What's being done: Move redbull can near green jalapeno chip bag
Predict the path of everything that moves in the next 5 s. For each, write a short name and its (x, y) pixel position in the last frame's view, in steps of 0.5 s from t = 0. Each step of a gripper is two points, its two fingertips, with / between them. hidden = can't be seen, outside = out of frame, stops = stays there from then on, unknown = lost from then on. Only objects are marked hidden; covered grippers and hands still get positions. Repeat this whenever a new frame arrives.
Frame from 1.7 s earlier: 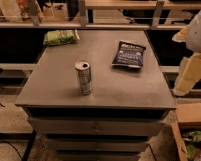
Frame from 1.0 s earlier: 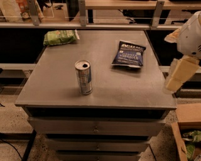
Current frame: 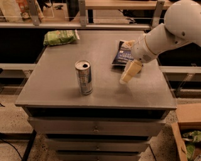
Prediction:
silver and blue Red Bull can: (84, 78) (84, 78) (84, 78) (84, 78) (84, 78) (84, 78) (84, 78) (84, 78) (83, 79) (79, 75) (76, 70)
robot gripper with tan fingers: (122, 82)/(123, 45) (121, 83)/(120, 46) (113, 87)/(110, 50) (105, 91)/(98, 53) (101, 93)/(90, 55) (97, 95)/(84, 57) (90, 92)/(82, 61) (83, 87)/(83, 64) (81, 86)/(82, 65) (77, 81)/(78, 61) (74, 77)/(75, 57)

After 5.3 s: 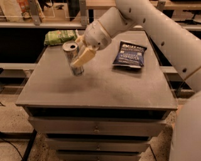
silver and blue Red Bull can: (73, 58) (77, 42) (79, 36) (83, 35) (88, 32) (91, 34) (95, 35) (95, 33) stops
robot gripper with tan fingers: (72, 65)/(72, 45) (76, 48)/(77, 29) (77, 43)/(78, 23) (80, 42)/(83, 24) (85, 38)/(88, 23) (88, 38)/(92, 25) (91, 38)/(95, 27) (91, 37)/(95, 27) (91, 37)/(95, 27) (91, 40)/(95, 27) (90, 44)/(97, 24)

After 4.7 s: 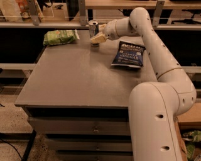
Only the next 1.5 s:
robot gripper with tan fingers: (91, 41)/(95, 27) (90, 46)/(98, 23) (91, 46)/(101, 19) (92, 45)/(102, 16)

